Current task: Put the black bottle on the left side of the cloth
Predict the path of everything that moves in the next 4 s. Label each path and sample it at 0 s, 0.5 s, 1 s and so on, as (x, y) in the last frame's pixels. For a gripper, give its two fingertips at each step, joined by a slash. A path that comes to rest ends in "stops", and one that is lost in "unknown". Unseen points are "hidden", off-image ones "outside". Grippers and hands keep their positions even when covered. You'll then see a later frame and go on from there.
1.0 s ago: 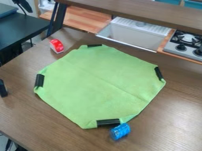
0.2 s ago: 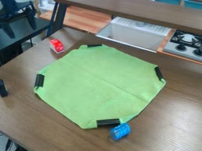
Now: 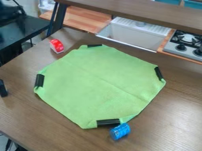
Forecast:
black bottle: (2, 88) (2, 88) (2, 88) (2, 88) (9, 83) (28, 73) (47, 67) (53, 70) (54, 75)
black robot gripper: (0, 52)/(2, 43) outside (0, 84)/(2, 75) (0, 93)/(11, 85) (6, 93)/(21, 87) (23, 80)/(34, 77) (43, 73)/(54, 70) (48, 75)/(59, 72) (46, 78)/(60, 73)

